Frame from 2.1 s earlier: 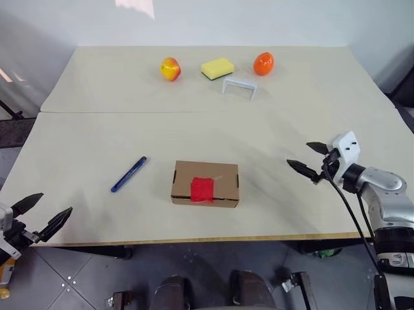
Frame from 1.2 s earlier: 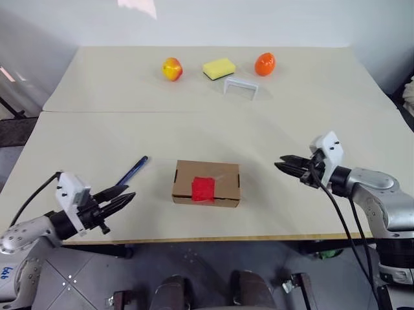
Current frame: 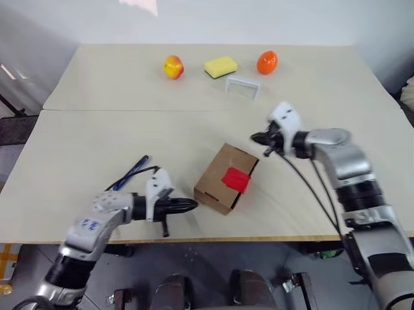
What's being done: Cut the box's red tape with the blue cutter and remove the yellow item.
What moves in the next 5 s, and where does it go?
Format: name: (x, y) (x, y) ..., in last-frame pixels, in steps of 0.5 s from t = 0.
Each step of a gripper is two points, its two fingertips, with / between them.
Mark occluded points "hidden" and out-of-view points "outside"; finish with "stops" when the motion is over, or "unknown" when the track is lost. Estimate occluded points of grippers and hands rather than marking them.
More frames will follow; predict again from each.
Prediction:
blue cutter: (131, 172) (138, 170) (136, 170) (136, 170) (137, 170) (139, 169) (139, 169) (136, 169) (135, 168) (134, 174) (142, 193)
left gripper: (197, 203)/(198, 205) (197, 170)/(197, 172) (218, 189)/(218, 192) (220, 200)/(222, 204) (181, 186)/(189, 195) (141, 172)/(155, 186) (126, 167)/(138, 180) (124, 170)/(130, 178) (126, 172)/(128, 177) (125, 177)/(127, 182) (130, 194)/(130, 199)
right gripper: (251, 136)/(250, 138) (262, 178)/(261, 180) (254, 171)/(254, 174) (258, 167)/(257, 171) (269, 155)/(263, 167) (280, 142)/(269, 163) (284, 139)/(271, 163) (285, 140)/(271, 165) (284, 138)/(270, 161) (277, 136)/(265, 162) (236, 153)/(232, 178)

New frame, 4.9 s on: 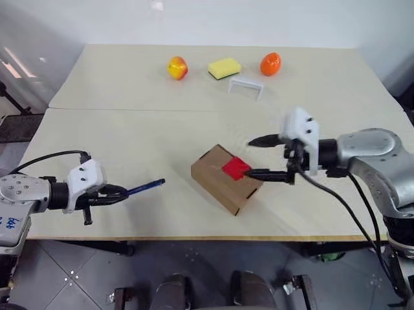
blue cutter: (141, 189) (148, 211) (150, 214) (153, 216) (156, 215) (157, 214) (157, 214) (157, 214) (158, 215) (158, 216) (156, 213)
left gripper: (128, 191)/(129, 196) (135, 209)/(135, 214) (138, 212)/(138, 217) (140, 214)/(140, 219) stops
right gripper: (248, 143)/(243, 173) (188, 192)/(189, 196) (179, 201)/(180, 207) (169, 210)/(171, 217) (168, 211)/(170, 219) (169, 211)/(171, 218) (166, 212)/(168, 220) (166, 211)/(168, 219) (177, 209)/(179, 214) (167, 212)/(169, 217) (172, 192)/(174, 200)

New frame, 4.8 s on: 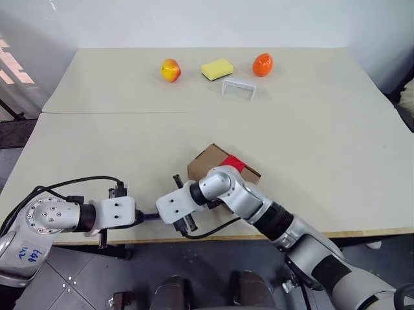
cardboard box with red tape: (224, 178) (224, 178) (224, 178) (222, 178) (221, 178) (221, 178) (221, 178) (226, 178) (229, 178) (230, 178) (233, 179)
blue cutter: (158, 216) (153, 209) (147, 142) (166, 137) (174, 135) (176, 135) (177, 135) (195, 114) (224, 118) (245, 132) (250, 144)
left gripper: (144, 214)/(144, 220) (140, 209)/(142, 214) (135, 146)/(139, 152) (154, 140)/(158, 146) (162, 137)/(166, 144) (162, 136)/(167, 145) (163, 135)/(168, 145) (139, 157)/(156, 177) (181, 156)/(190, 167) (215, 155)/(216, 158) (218, 160)/(219, 162)
right gripper: (157, 213)/(160, 220) (195, 161)/(196, 171) (208, 100)/(189, 114) (184, 123)/(176, 131) (176, 132)/(173, 137) (178, 130)/(175, 135) (180, 129)/(177, 134) (201, 107)/(199, 112) (231, 113)/(229, 118) (250, 128)/(249, 132) (253, 139)/(252, 144)

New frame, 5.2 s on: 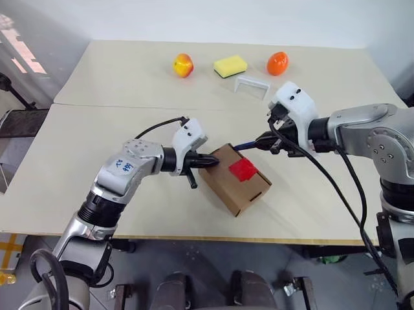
cardboard box with red tape: (235, 180) (237, 180) (238, 180) (239, 180) (241, 181) (242, 181) (243, 181) (244, 181) (243, 181) (242, 180) (240, 180)
blue cutter: (254, 145) (256, 140) (257, 140) (263, 150) (271, 157) (276, 162) (282, 168) (288, 173) (303, 178) (317, 170) (317, 169)
left gripper: (219, 160)/(219, 162) (223, 159)/(223, 161) (224, 159)/(224, 161) (225, 159)/(226, 161) (227, 160)/(228, 162) (229, 160)/(229, 163) (229, 160)/(230, 163) (230, 160)/(231, 163) (226, 163)/(227, 165) (220, 167)/(221, 170) (204, 189)/(204, 192)
right gripper: (256, 140)/(255, 145) (259, 136)/(257, 140) (260, 136)/(259, 140) (265, 145)/(263, 150) (276, 154)/(273, 160) (284, 160)/(279, 166) (291, 165)/(286, 172) (298, 170)/(292, 177) (311, 178)/(307, 184) (324, 176)/(321, 180) (353, 159)/(332, 171)

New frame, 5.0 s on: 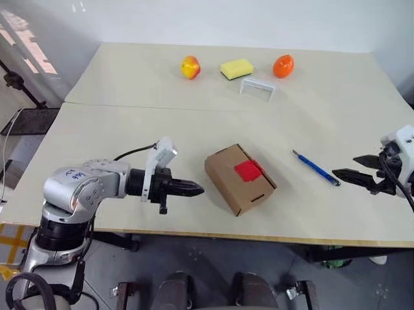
cardboard box with red tape: (240, 180) (234, 182) (219, 189) (224, 192) (224, 192) (228, 193) (227, 193) (224, 193) (224, 192) (230, 189) (248, 179)
blue cutter: (317, 169) (316, 168) (318, 168) (318, 168) (318, 168) (318, 170) (315, 169) (310, 167) (308, 166) (312, 167) (318, 170)
left gripper: (204, 189)/(204, 192) (206, 190)/(206, 192) (197, 181)/(197, 183) (196, 172)/(196, 174) (217, 167)/(217, 170) (219, 174)/(219, 177) (218, 177)/(218, 180) (218, 179)/(218, 181) (217, 179)/(217, 181) (220, 177)/(220, 180) (224, 171)/(224, 173)
right gripper: (353, 159)/(332, 171) (286, 159)/(278, 170) (243, 184)/(242, 187) (253, 169)/(252, 172) (257, 148)/(240, 167) (261, 162)/(253, 186) (260, 177)/(259, 183) (241, 175)/(240, 178) (240, 177)/(238, 180) (247, 173)/(245, 176) (264, 157)/(262, 160)

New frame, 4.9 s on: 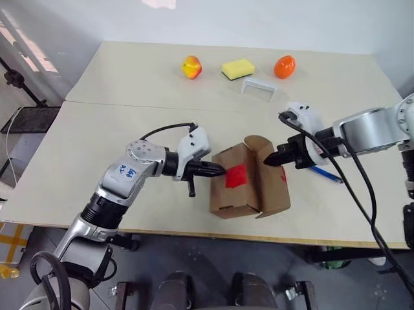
cardboard box with red tape: (248, 180) (247, 174) (247, 186) (245, 182) (242, 178) (238, 181) (246, 188) (253, 173) (253, 175) (250, 175) (244, 179)
yellow and white oval item: hidden hidden hidden hidden (221, 185) (206, 185) hidden hidden hidden (224, 176) (223, 178)
left gripper: (226, 170)/(226, 172) (215, 174)/(215, 177) (215, 139)/(215, 142) (212, 154)/(211, 157) (208, 169)/(207, 173) (187, 181)/(185, 185) (202, 169)/(200, 172) (229, 147)/(228, 150) (229, 152)/(226, 155) (218, 161)/(215, 164) (207, 177)/(204, 181)
right gripper: (265, 160)/(263, 162) (257, 147)/(255, 150) (261, 155)/(259, 158) (260, 150)/(258, 153) (260, 145)/(258, 148) (265, 147)/(263, 149) (262, 159)/(260, 161) (268, 143)/(267, 145) (266, 146)/(265, 149) (264, 147)/(263, 149) (264, 152)/(263, 157)

